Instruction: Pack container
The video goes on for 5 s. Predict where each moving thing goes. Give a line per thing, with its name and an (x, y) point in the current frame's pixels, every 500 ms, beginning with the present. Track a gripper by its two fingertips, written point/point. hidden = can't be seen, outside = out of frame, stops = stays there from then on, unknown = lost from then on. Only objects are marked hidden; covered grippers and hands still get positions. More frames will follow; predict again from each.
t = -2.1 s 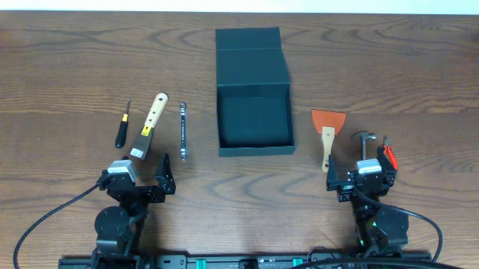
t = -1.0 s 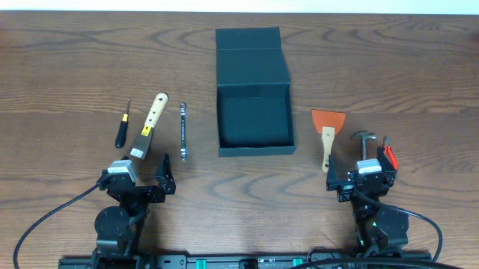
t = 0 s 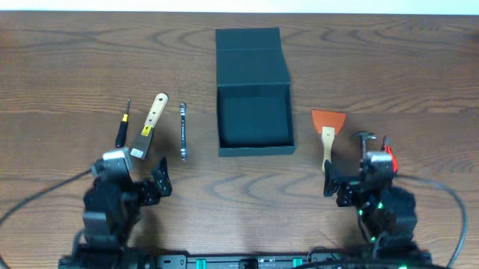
left gripper: (121, 159)/(164, 158) (122, 164)/(165, 161) (123, 168)/(166, 165) (123, 170)/(166, 166) stops
right gripper: (327, 161)/(373, 158) (326, 147)/(370, 146) (326, 133)/(367, 134) (322, 127)/(362, 130) (316, 136)/(354, 140) (312, 146)/(347, 150) (310, 144)/(344, 148) (310, 138)/(344, 142) (311, 143)/(343, 146) (321, 149)/(335, 151) (324, 149)/(335, 151)

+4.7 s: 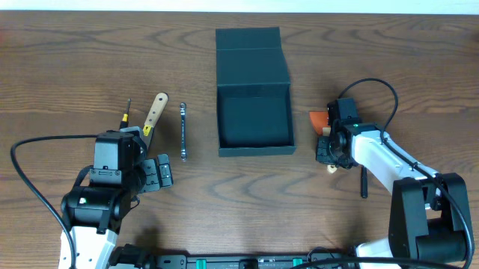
orange scraper with wooden handle: (328, 135) (331, 135) (330, 136) (326, 134) (315, 127) stops
right gripper: (324, 149)/(335, 151) (325, 149)/(335, 151) (324, 149)/(334, 150) (324, 142)/(334, 143) (332, 112)/(340, 115) (332, 113)/(353, 119) (318, 105)/(350, 119) (310, 110)/(342, 126) (304, 120)/(334, 136) (302, 124)/(328, 138) (303, 128)/(322, 137)

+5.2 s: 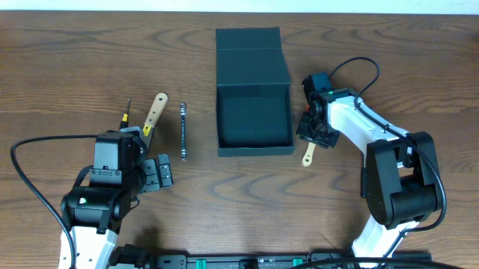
orange scraper with wooden handle: (316, 129) (315, 124) (315, 123) (318, 121) (321, 105) (293, 98) (255, 105) (244, 99) (245, 102) (247, 108) (253, 120)
right gripper: (308, 130)/(320, 134) (308, 129)/(318, 133) (308, 129)/(318, 132) (311, 128)/(321, 131) (317, 119)/(326, 120) (304, 121)/(313, 114) (276, 125)/(282, 117) (265, 120)/(271, 112) (263, 121)/(269, 114) (263, 124)/(269, 116) (262, 128)/(272, 116)

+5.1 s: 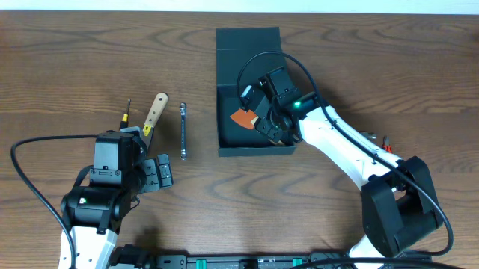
small hammer with black grip: (364, 163) (364, 163) (364, 163) (364, 163) (364, 163) (364, 163) (358, 161) (360, 163) (362, 167) (358, 172) (354, 177)
right gripper: (262, 129)/(273, 115) (291, 99)/(312, 91) (351, 98)/(384, 114) (353, 116)/(384, 139) (345, 123)/(374, 147) (346, 123)/(371, 149) (350, 130)/(369, 148) (350, 133)/(367, 152) (352, 136)/(367, 156) (354, 139)/(367, 156) (356, 141)/(366, 156)

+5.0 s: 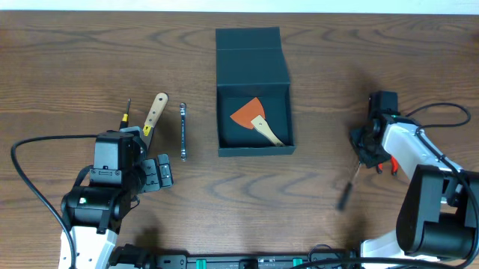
small hammer with black grip: (354, 177) (361, 183) (363, 184) (365, 185) (367, 185) (369, 170) (368, 134) (361, 109) hidden hidden hidden
right gripper: (356, 141)/(366, 156) (357, 145)/(364, 156) (357, 146)/(364, 157) (356, 148)/(364, 158) (356, 148)/(364, 158) (350, 139)/(358, 146) (341, 110)/(347, 117) (309, 96)/(315, 103) (259, 108)/(265, 115) (236, 121)/(242, 128) (232, 123)/(239, 129)

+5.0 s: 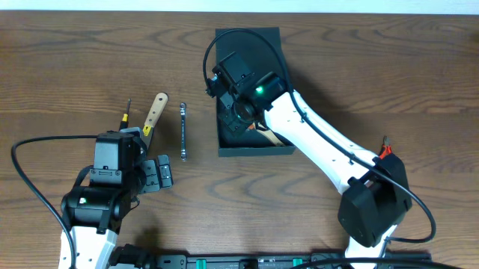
right gripper: (232, 123)/(239, 129) (230, 126)/(237, 133) (231, 128)/(238, 134) (229, 130)/(239, 138) (225, 125)/(238, 135) (264, 92)/(281, 100) (350, 59)/(376, 68) (377, 91)/(411, 106) (368, 131)/(403, 148) (365, 141)/(396, 158) (367, 144)/(392, 158)

